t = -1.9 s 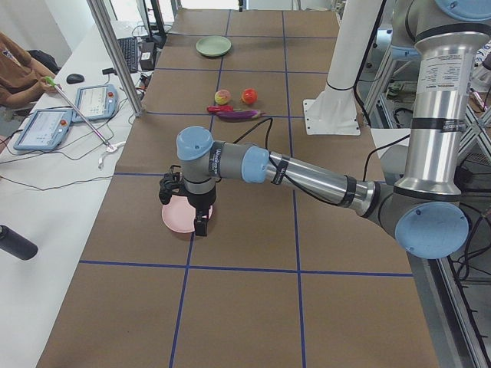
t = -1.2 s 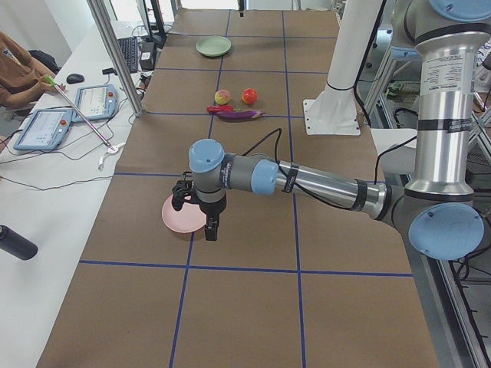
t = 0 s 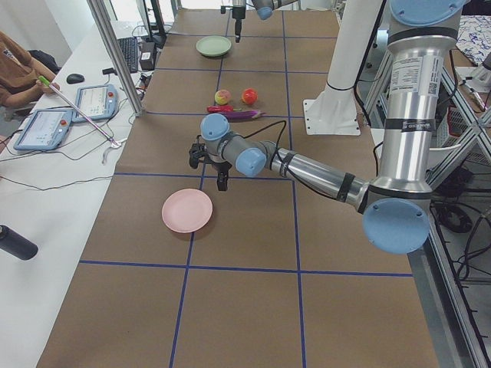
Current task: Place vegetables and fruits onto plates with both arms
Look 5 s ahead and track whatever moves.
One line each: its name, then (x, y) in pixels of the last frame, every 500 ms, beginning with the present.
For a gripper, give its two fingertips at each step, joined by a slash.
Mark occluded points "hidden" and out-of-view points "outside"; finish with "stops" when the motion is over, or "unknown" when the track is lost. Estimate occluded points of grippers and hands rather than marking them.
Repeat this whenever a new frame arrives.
yellow-pink peach: (222, 97) (222, 97) (222, 97) (222, 97) (222, 97) (222, 96) (220, 96) (217, 91) (215, 72) (213, 53) (211, 38)
robot's left gripper: (225, 188)/(227, 167) (233, 144)/(234, 126) (242, 131)/(244, 115) (245, 129)/(247, 114) (246, 129)/(247, 114) (246, 129)/(247, 114) (246, 124)/(247, 109) (246, 118)/(248, 105) (246, 118)/(248, 106) (247, 119)/(248, 110) (245, 114)/(245, 109)
robot's right gripper: (237, 44)/(238, 41) (231, 64)/(235, 61) (222, 82)/(227, 78) (218, 89)/(225, 86) (219, 93)/(227, 89) (219, 96)/(228, 93) (220, 98)/(228, 95) (213, 90)/(220, 88) (199, 57)/(206, 56) (202, 41)/(208, 38) (211, 40)/(216, 35)

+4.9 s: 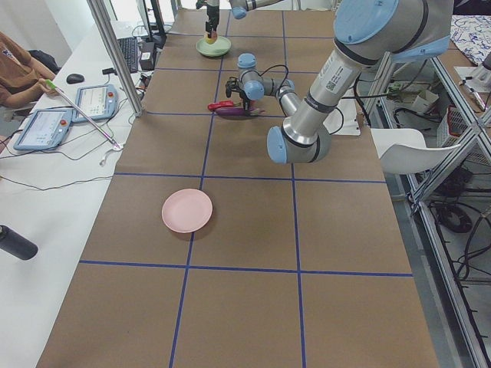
purple eggplant: (238, 112) (225, 106) (198, 142) (178, 182) (166, 210) stops
yellow-pink peach: (211, 38) (213, 39) (215, 42) (218, 43) stops
round red fruit: hidden (249, 97) (249, 97) (249, 97) (249, 97) (249, 97) (249, 97) (249, 96) (247, 92) (238, 79) (222, 56)
robot's left gripper: (246, 115)/(247, 110) (230, 110)/(230, 104) (209, 144)/(208, 138) (185, 205)/(184, 198) (175, 211)/(175, 200) (179, 191)/(175, 174) (196, 167)/(192, 152) (219, 138)/(214, 124) (228, 120)/(223, 107) (228, 112)/(223, 100) (227, 109)/(223, 97)
robot's right gripper: (210, 39)/(215, 35) (214, 41)/(218, 36) (212, 41)/(217, 37) (226, 62)/(234, 58) (243, 80)/(251, 77) (248, 91)/(256, 87) (246, 96)/(255, 91) (245, 98)/(253, 94) (244, 98)/(251, 94) (234, 79)/(242, 77) (219, 58)/(226, 55)

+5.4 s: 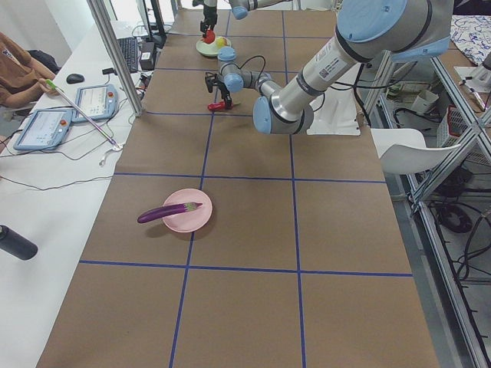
red chili pepper: (222, 105) (208, 99) (195, 93) (191, 120) (187, 163) (184, 196) (187, 197) stops
round red fruit: (209, 37) (208, 33) (206, 30) (206, 35) (206, 42) (206, 48) stops
robot's left gripper: (227, 109)/(223, 99) (222, 103)/(221, 98) (200, 99)/(198, 93) (189, 146)/(188, 139) (193, 187)/(191, 181) (194, 199)/(192, 191) (190, 194)/(184, 176) (207, 186)/(205, 166) (228, 214)/(233, 191) (235, 243)/(240, 219) (232, 247)/(234, 221)
robot's right gripper: (205, 39)/(211, 35) (200, 27)/(206, 22) (203, 34)/(209, 28) (206, 44)/(211, 38) (205, 45)/(211, 37) (203, 44)/(209, 36) (204, 39)/(209, 33) (224, 27)/(229, 22) (240, 18)/(241, 13) (246, 11)/(246, 6) (245, 9)/(245, 4)

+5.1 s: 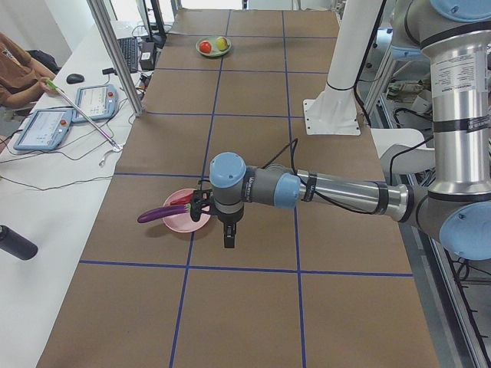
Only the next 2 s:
robot's left gripper: (230, 245)/(232, 219) (221, 232)/(222, 206) (218, 229)/(220, 204) stops

